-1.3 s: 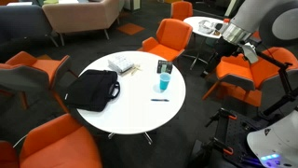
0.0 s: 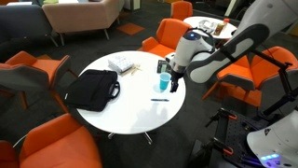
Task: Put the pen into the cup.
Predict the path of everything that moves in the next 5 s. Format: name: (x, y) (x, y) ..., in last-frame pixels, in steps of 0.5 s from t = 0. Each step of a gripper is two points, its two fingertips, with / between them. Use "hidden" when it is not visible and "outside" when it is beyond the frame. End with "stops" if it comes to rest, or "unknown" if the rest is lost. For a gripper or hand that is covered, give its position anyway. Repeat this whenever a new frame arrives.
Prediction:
dark blue pen: (160, 100) (160, 100) (160, 100) (160, 100) (160, 100) (156, 96) (153, 86) (155, 78) (161, 74) (163, 72) (164, 70)
gripper: (171, 80)/(171, 91) (163, 87)/(164, 97) (158, 92)/(159, 102) (156, 96)/(157, 103) (155, 99)/(155, 101) (151, 97)/(151, 97) (146, 84)/(146, 85) (151, 75)/(151, 75) (158, 72)/(158, 72) (160, 73)/(160, 73) (167, 70)/(167, 70)

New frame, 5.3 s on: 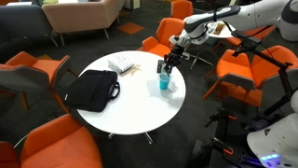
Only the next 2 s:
dark blue pen: (165, 69) (165, 72) (165, 74) (163, 79) (163, 81)
gripper: (165, 70)/(165, 70) (164, 70)/(164, 70) (165, 71)/(165, 71) (161, 69)/(166, 72) (155, 63)/(164, 68)

